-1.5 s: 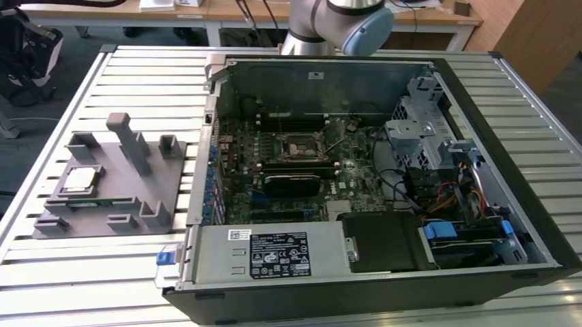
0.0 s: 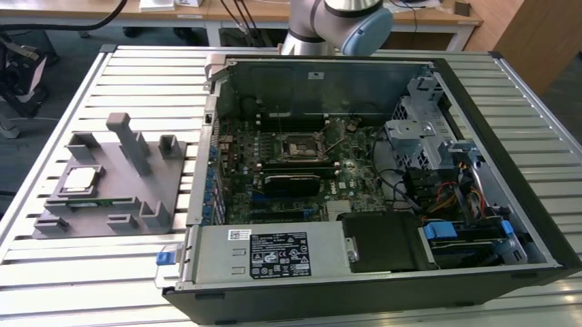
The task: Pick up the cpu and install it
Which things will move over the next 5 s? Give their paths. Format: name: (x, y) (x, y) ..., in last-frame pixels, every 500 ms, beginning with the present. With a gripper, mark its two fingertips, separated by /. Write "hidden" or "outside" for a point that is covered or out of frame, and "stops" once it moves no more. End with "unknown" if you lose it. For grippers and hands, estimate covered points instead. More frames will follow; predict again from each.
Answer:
gripper: (39, 119)/(39, 119) (34, 121)/(34, 121) (33, 122)/(33, 122) (33, 123)/(33, 123) (34, 124)/(34, 124) (36, 126)/(35, 126) (37, 128)/(37, 128) (39, 131)/(38, 131) (40, 133)/(39, 133) (44, 135)/(39, 135) (55, 139)/(33, 139)

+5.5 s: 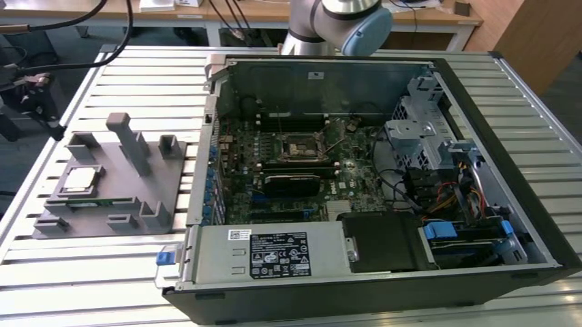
gripper: (62, 142)/(27, 143) (65, 145)/(27, 146) (68, 149)/(30, 150) (70, 151)/(32, 152) (71, 152)/(33, 153) (72, 153)/(35, 155) (73, 155)/(36, 156) (73, 155)/(36, 156) stops

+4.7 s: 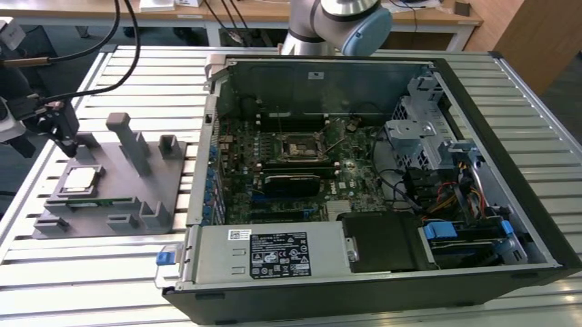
gripper: (75, 158)/(39, 159) (76, 159)/(40, 160) (78, 161)/(42, 163) (80, 164)/(44, 166) (81, 166)/(46, 167) (82, 168)/(47, 169) (83, 169)/(48, 170) (85, 169)/(46, 171) (86, 171)/(47, 172) (88, 172)/(50, 174) (92, 173)/(54, 175)

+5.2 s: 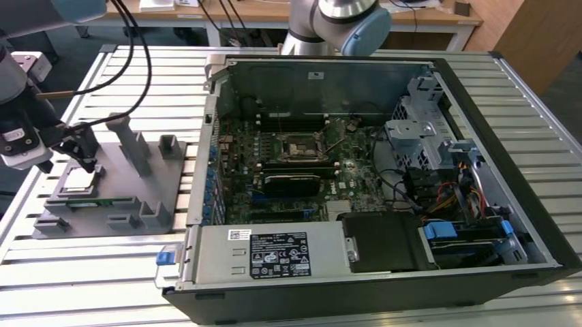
gripper: (93, 173)/(55, 174) (94, 175)/(57, 175) (96, 177)/(60, 177) (97, 179)/(62, 180) (98, 180)/(62, 181) (99, 182)/(64, 183) (99, 183)/(65, 184) (98, 182)/(67, 183) stops

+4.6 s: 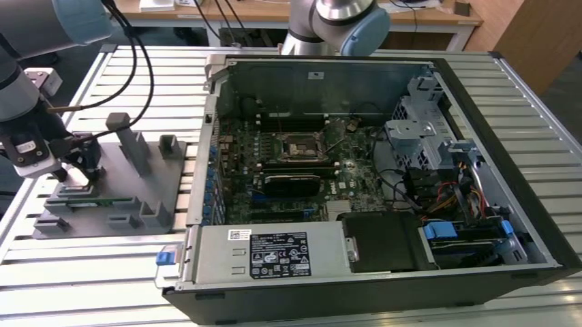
silver square CPU chip: (78, 177) (77, 176) (75, 174) (74, 173) (73, 172) (72, 171) (71, 170) (69, 168) (68, 166) (66, 165) (64, 163)
gripper: (95, 182)/(70, 182) (94, 180)/(69, 181) (93, 179)/(67, 180) (92, 177)/(66, 178) (91, 176)/(65, 177) (90, 176)/(64, 176) (89, 174)/(63, 175) (88, 173)/(62, 174) (87, 172)/(61, 172) stops

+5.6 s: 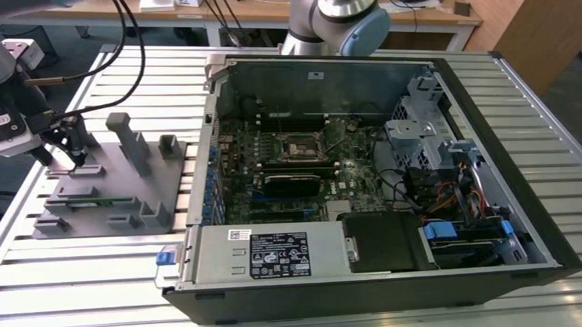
silver square CPU chip: (62, 161) (60, 159) (58, 157) (56, 155) (55, 153) (52, 150) (49, 147) (46, 144) (42, 140) (38, 135) (34, 130)
gripper: (83, 167)/(56, 167) (82, 165)/(54, 165) (80, 163)/(53, 164) (79, 161)/(51, 162) (77, 159)/(49, 159) (75, 156)/(46, 156) (72, 153)/(44, 153) (70, 149)/(40, 150) (67, 145)/(37, 146) (64, 141)/(34, 142) (60, 137)/(30, 137)

